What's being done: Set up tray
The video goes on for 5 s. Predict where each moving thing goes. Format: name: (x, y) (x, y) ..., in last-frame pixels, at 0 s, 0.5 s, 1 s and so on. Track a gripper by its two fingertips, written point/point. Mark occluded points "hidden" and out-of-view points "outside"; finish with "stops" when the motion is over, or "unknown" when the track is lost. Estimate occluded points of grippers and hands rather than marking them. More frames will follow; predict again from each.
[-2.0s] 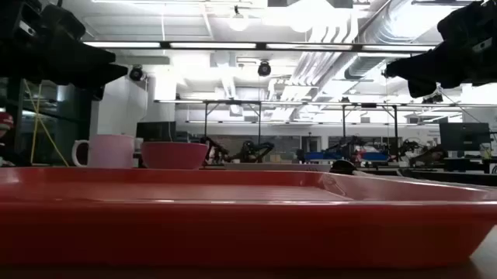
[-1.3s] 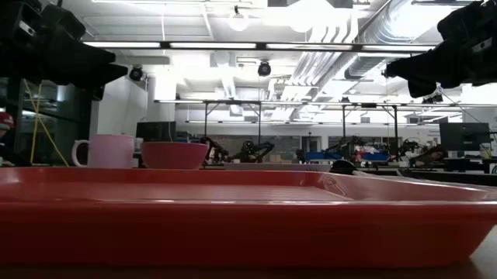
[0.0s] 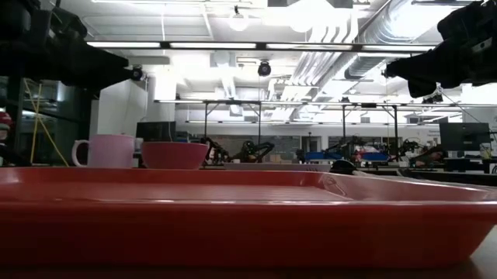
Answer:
robot's left gripper: (131, 68)/(124, 56) (131, 38)/(124, 17) (125, 26)/(120, 4) (143, 16)/(146, 0) outside (124, 10)/(131, 1) (121, 35)/(132, 29) (121, 66)/(131, 64) (104, 110)/(114, 109) (110, 126)/(119, 126) (115, 135)/(123, 135)
robot's right gripper: (390, 68)/(390, 68) (389, 61)/(389, 61) (386, 53)/(386, 53) (381, 60)/(381, 60) (381, 60)/(381, 60) (381, 61)/(381, 61) (380, 62)/(380, 62) (380, 63)/(380, 63) (380, 68)/(380, 68) stops

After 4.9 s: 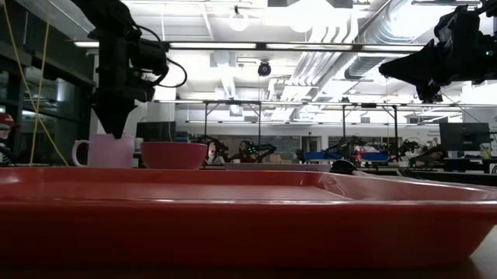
pink mug: (107, 154) (107, 154) (107, 154) (107, 154) (107, 154) (107, 154) (102, 153) (107, 141) (105, 106) (110, 89) (112, 88)
robot's left gripper: (110, 132)/(117, 133) (115, 144)/(122, 144) (113, 144)/(120, 144) (111, 144)/(118, 144) (111, 144)/(118, 144) (110, 144)/(116, 143) (112, 144)/(113, 144) (118, 128)/(119, 127) (115, 92)/(115, 92) (120, 75)/(120, 75) (123, 73)/(123, 73)

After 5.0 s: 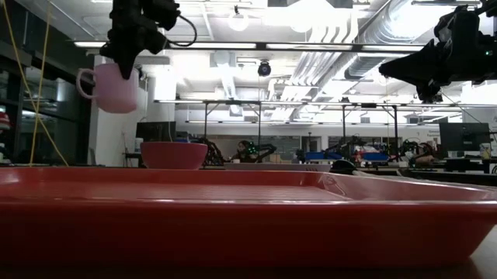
pink mug: (112, 88) (107, 76) (101, 64) (83, 80) (62, 102) (50, 119) (51, 127) (52, 136) (50, 137) (48, 138) (43, 144)
robot's left gripper: (123, 73)/(123, 73) (125, 61)/(125, 61) (114, 45)/(115, 44) (88, 36)/(89, 35) (51, 84)/(51, 83) (58, 106)/(58, 106) (56, 116)/(56, 116) (60, 117)/(60, 117) (56, 116)/(56, 116) (56, 116)/(56, 115) (51, 116)/(51, 115)

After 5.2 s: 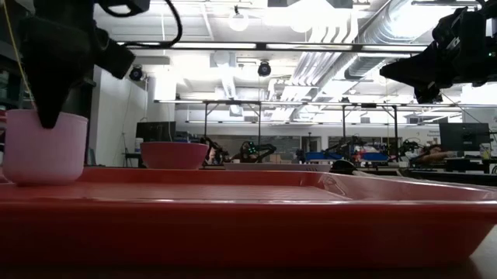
robot's left gripper: (45, 119)/(44, 118) (38, 125)/(38, 125) (36, 125)/(36, 125) (37, 125)/(36, 125) (37, 125)/(36, 125) (41, 115)/(40, 115) (39, 114)/(39, 114) (52, 90)/(52, 89) (115, 39)/(116, 36) (131, 20)/(133, 16) (151, 20)/(152, 16)

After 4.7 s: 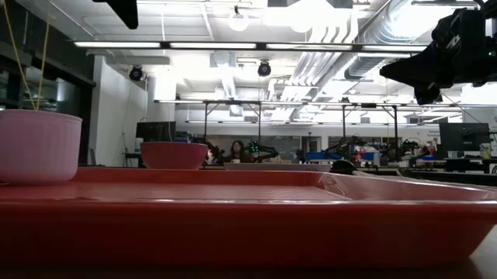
robot's left gripper: (131, 20)/(133, 16) (164, 32)/(166, 30) (164, 61)/(167, 60) (155, 78)/(159, 77) (153, 104)/(157, 103) (152, 105)/(156, 105) (149, 105)/(160, 105) (134, 119)/(152, 119) (141, 134)/(158, 132) (146, 134)/(163, 132) (164, 132)/(180, 127)

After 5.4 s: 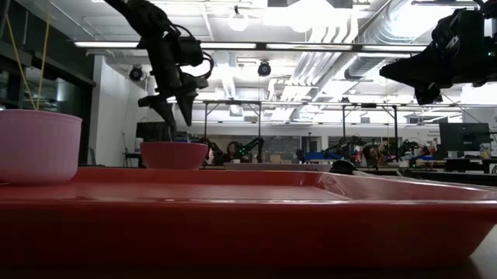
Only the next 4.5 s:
robot's left gripper: (173, 124)/(188, 119) (188, 120)/(203, 113) (212, 111)/(227, 101) (221, 102)/(237, 92) (198, 97)/(214, 89) (189, 100)/(205, 93) (173, 105)/(190, 99) (166, 107)/(182, 100) (154, 109)/(169, 103) (153, 109)/(169, 104)
robot's right gripper: (381, 71)/(381, 71) (381, 71)/(381, 71) (381, 71)/(381, 71) (381, 71)/(381, 71) (380, 66)/(380, 66) (382, 62)/(382, 62) (376, 45)/(376, 45) (349, 38)/(349, 38) (321, 61)/(322, 62) (307, 91)/(314, 96)

